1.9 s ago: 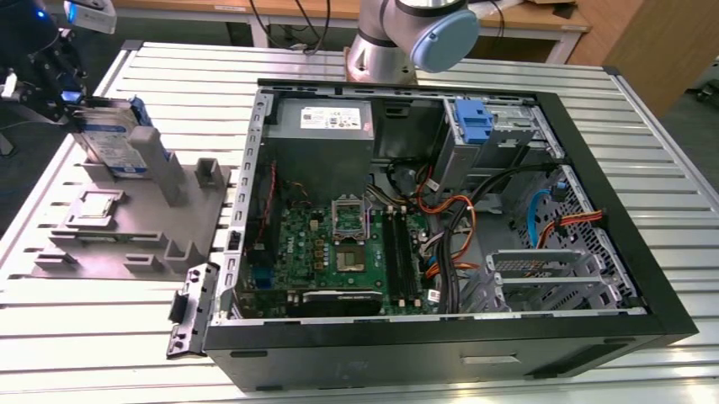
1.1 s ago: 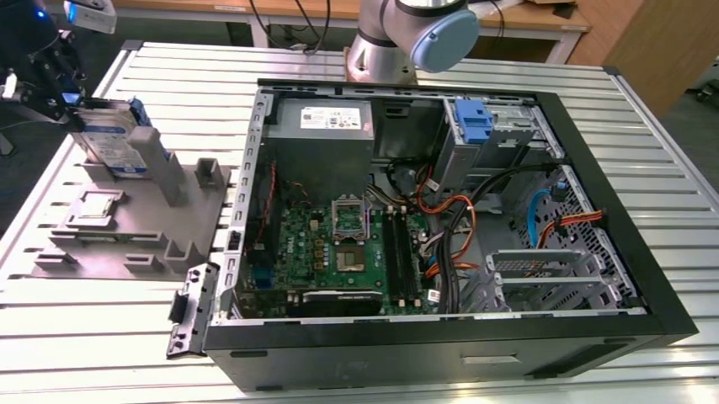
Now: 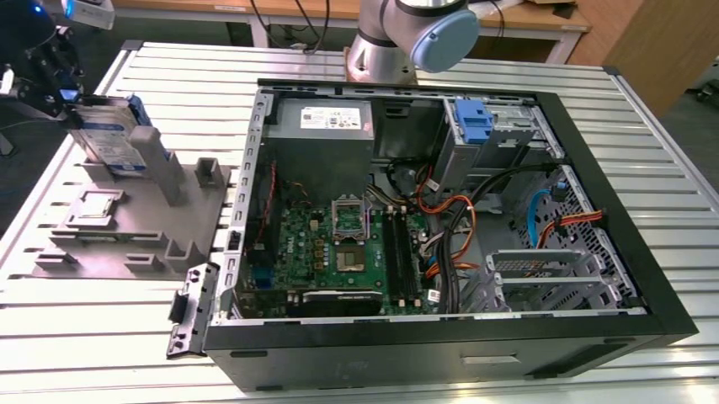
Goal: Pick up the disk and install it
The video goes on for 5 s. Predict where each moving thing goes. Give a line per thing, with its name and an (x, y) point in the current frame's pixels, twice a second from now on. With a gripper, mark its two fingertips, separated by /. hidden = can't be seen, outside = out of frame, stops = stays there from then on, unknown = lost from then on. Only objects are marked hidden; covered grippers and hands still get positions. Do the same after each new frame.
hard disk in blue caddy: (115, 136) (113, 133) (112, 131) (111, 128) (110, 126) (109, 124) stops
gripper: (80, 111)/(72, 126) (79, 109)/(70, 123) (77, 106)/(68, 120) (75, 103)/(66, 117) (72, 100)/(63, 114) (70, 97)/(61, 111) (69, 95)/(59, 109) stops

